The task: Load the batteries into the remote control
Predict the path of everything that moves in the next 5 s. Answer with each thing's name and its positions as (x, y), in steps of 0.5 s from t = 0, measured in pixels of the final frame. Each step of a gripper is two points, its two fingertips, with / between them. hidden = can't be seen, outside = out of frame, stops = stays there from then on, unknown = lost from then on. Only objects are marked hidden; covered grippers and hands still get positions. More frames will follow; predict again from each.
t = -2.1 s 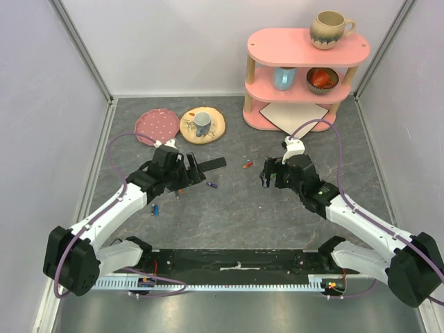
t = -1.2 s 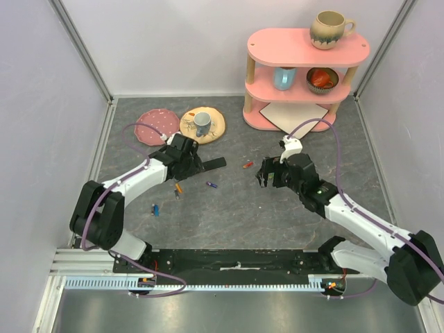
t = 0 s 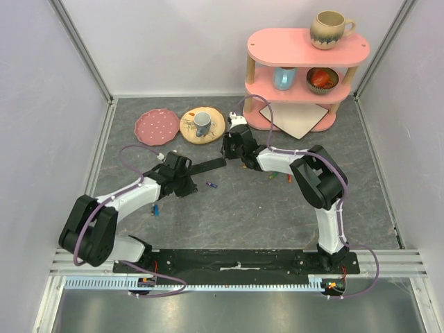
black remote control: (207, 166) (207, 166) (207, 165) (206, 167) (205, 167) (205, 167) (202, 168) (203, 168) (210, 169) (215, 172) (216, 173)
black battery cover: (219, 163) (219, 163) (217, 171) (211, 177) (210, 177) (210, 177) (207, 178) (207, 181) (215, 186) (219, 190) (220, 191)
blue-purple battery: (212, 185) (212, 185) (211, 185) (211, 190) (209, 196) (208, 201) stops
robot's left gripper: (196, 190)/(196, 190) (196, 189)/(196, 189) (193, 191)/(201, 186) (195, 176)/(210, 167) (194, 171)/(208, 164) (195, 167)/(207, 161) (195, 166)/(202, 163) (196, 155)/(202, 152) (208, 160)/(210, 162) (215, 164)/(214, 167) (216, 164)/(216, 167)
robot's right gripper: (222, 150)/(227, 150) (223, 154)/(223, 154) (224, 169)/(224, 169) (228, 173)/(235, 172) (242, 170)/(252, 169) (246, 176)/(256, 175) (246, 175)/(256, 174) (240, 167)/(254, 164) (225, 185)/(232, 179) (227, 186)/(231, 178) (218, 190)/(222, 182)

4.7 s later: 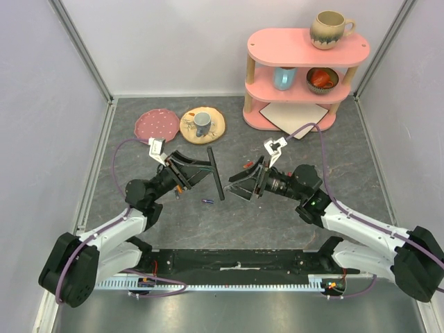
black remote control: (216, 173) (216, 173) (220, 172) (231, 169) (235, 171) (232, 174) (232, 174) (230, 176) (217, 179) (209, 179) (209, 178)
black battery cover: (220, 191) (220, 191) (226, 190) hidden hidden hidden hidden (236, 194) (226, 194) (220, 193) (219, 191)
robot's left gripper: (215, 164)/(214, 167) (216, 164)/(215, 167) (215, 163)/(215, 169) (204, 157)/(215, 155) (213, 169)/(227, 166) (226, 168)/(237, 166) (234, 165)/(237, 164) (233, 167)/(235, 166) (220, 168)/(221, 168) (212, 172)/(213, 172) (213, 168)/(214, 169)
robot's right gripper: (224, 188)/(229, 180) (216, 191)/(219, 184) (218, 194)/(220, 189) (235, 177)/(243, 172) (236, 185)/(244, 179) (234, 186)/(243, 181) (233, 186)/(242, 181) (229, 189)/(250, 177) (243, 188)/(265, 180) (222, 188)/(237, 185) (215, 186)/(225, 185)

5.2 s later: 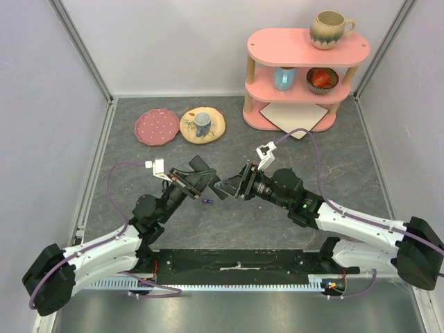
black remote control: (209, 178) (207, 177) (207, 177) (207, 177) (211, 178) (217, 178) (218, 178) (218, 178) (215, 174) (207, 174) (199, 188)
black battery cover: (219, 191) (218, 190) (218, 191) (218, 191) (220, 193) (224, 194) (225, 193) (225, 193) (231, 196) (244, 200) (258, 200)
robot's left gripper: (213, 169)/(214, 169) (213, 168)/(214, 169) (212, 168)/(213, 168) (212, 168)/(213, 168) (213, 168)/(215, 168) (221, 172)/(222, 171) (223, 170)/(224, 170) (223, 170)/(224, 170) (222, 168)/(223, 167) (216, 165)/(217, 164) (203, 180)/(204, 179)
robot's right gripper: (216, 185)/(224, 185) (216, 185)/(223, 186) (216, 186)/(221, 186) (215, 187)/(225, 188) (220, 183)/(236, 177) (225, 199)/(242, 186) (223, 199)/(237, 188) (224, 198)/(233, 191) (225, 196)/(233, 189) (234, 195)/(242, 189) (257, 199)/(266, 195)

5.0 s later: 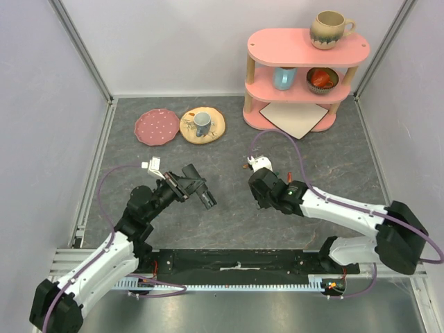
black remote control: (199, 187) (196, 197) stops
black battery cover: (258, 201) (254, 192) stops
robot's left gripper: (203, 180)/(204, 179) (201, 190)/(202, 189) (200, 191)/(201, 190) (201, 191)/(202, 191) stops
robot's right gripper: (257, 199)/(266, 195) (251, 196)/(260, 194) (246, 197)/(265, 194) (282, 166)/(299, 168) (292, 174)/(299, 174) (288, 175)/(297, 175) (288, 176)/(296, 176) (288, 175)/(292, 175) (290, 175)/(290, 175) (286, 166)/(286, 166) (292, 183)/(292, 183)

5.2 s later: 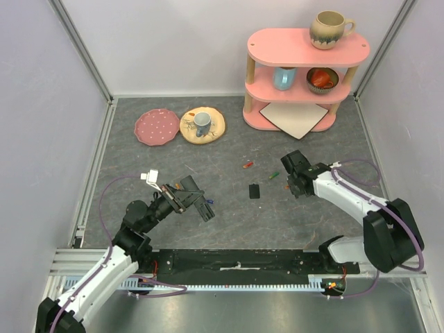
red-orange battery: (290, 185) (288, 191) (288, 194) (289, 194) hidden hidden hidden hidden hidden hidden (289, 193)
robot's right gripper: (293, 186)/(293, 187) (293, 190)/(293, 192) (289, 186)/(293, 194) (278, 184)/(300, 186) (278, 195)/(297, 193) (280, 195)/(294, 193) (282, 194)/(291, 193) (284, 184)/(291, 190) (289, 186)/(294, 194) (288, 188)/(294, 198) (282, 174)/(295, 183)

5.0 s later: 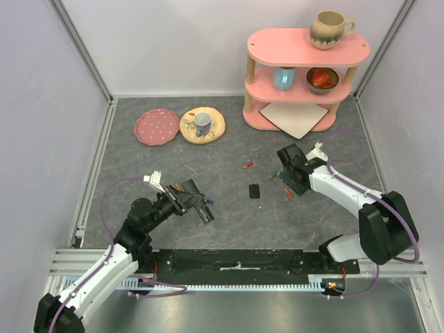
robot's right gripper: (284, 178)/(295, 189) (282, 186)/(292, 184) (283, 191)/(289, 189) (283, 193)/(285, 192) (280, 192)/(284, 191) (279, 194)/(285, 193) (279, 195)/(286, 194) (279, 195)/(288, 194) (279, 195)/(290, 194) (279, 195)/(292, 194) (272, 186)/(287, 183)

